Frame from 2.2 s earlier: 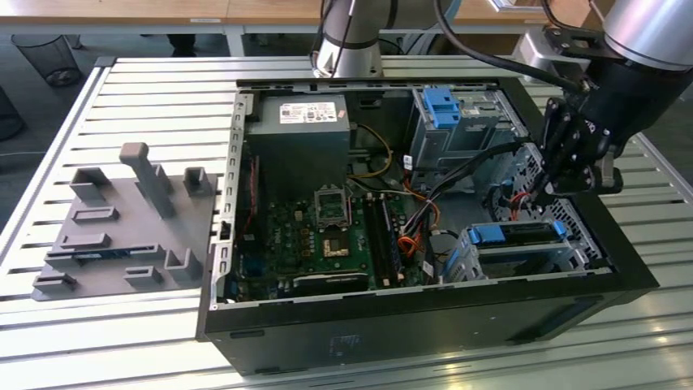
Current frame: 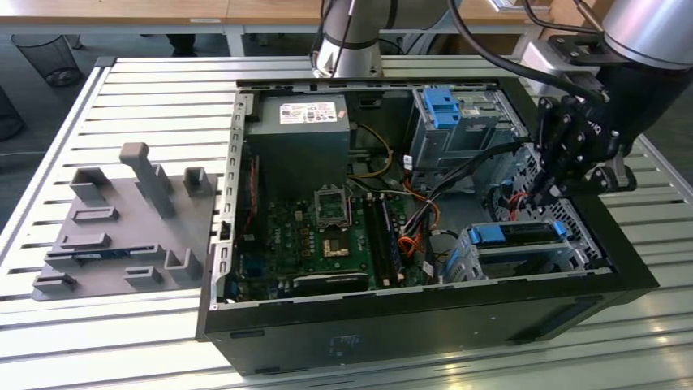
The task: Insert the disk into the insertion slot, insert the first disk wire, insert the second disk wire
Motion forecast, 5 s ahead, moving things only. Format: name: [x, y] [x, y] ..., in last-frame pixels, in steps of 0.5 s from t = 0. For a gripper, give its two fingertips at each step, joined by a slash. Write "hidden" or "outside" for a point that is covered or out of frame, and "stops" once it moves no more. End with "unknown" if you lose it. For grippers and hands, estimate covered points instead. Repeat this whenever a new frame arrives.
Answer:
gripper: [539, 193]/[543, 201] [538, 191]/[543, 201] [538, 191]/[543, 201] [536, 192]/[540, 201] [536, 194]/[538, 199] [536, 194]/[538, 199] [536, 195]/[538, 199] [535, 197]/[538, 202] [536, 203]/[539, 207] stops

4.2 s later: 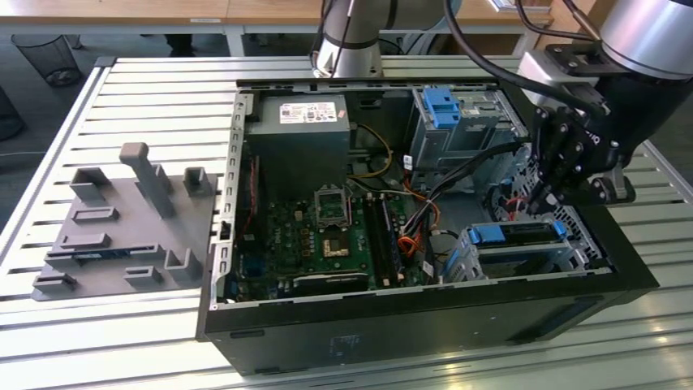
gripper: [537, 204]/[540, 209] [537, 206]/[540, 211] [538, 209]/[541, 214] [538, 211]/[541, 216] [538, 214]/[541, 219] stops

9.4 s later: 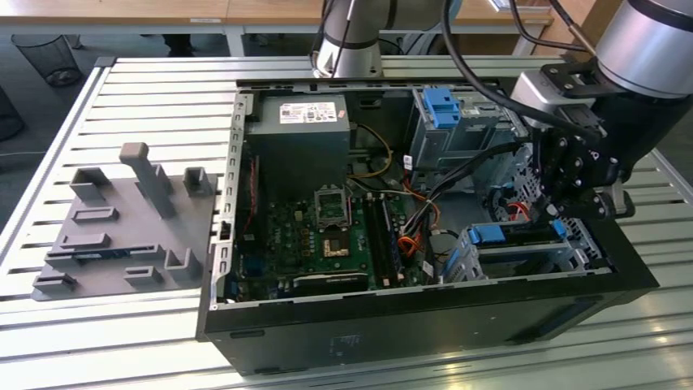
gripper: [541, 217]/[541, 218] [541, 217]/[541, 217] [541, 217]/[541, 217] [540, 217]/[540, 217] [536, 217]/[536, 217] [531, 217]/[531, 218] [529, 217]/[529, 217] [533, 211]/[533, 212] [529, 210]/[529, 211] [524, 209]/[524, 209] [521, 203]/[521, 203]

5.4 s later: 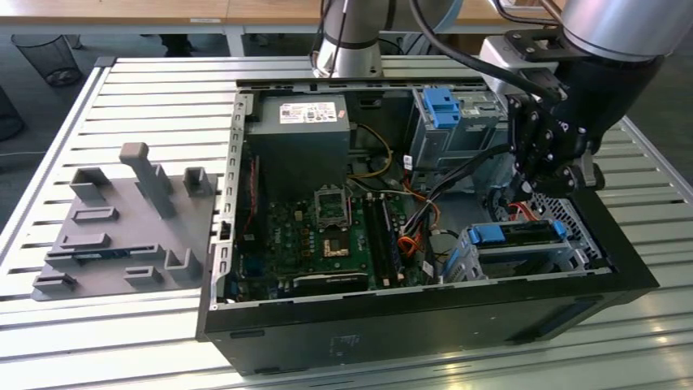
gripper: [517, 198]/[517, 198] [514, 193]/[514, 194] [510, 189]/[510, 190] [508, 186]/[508, 187] [506, 184]/[507, 185] [504, 182]/[507, 187] [502, 182]/[508, 191] [501, 184]/[507, 194] [501, 186]/[506, 196] [500, 189]/[506, 199] [501, 194]/[504, 198]

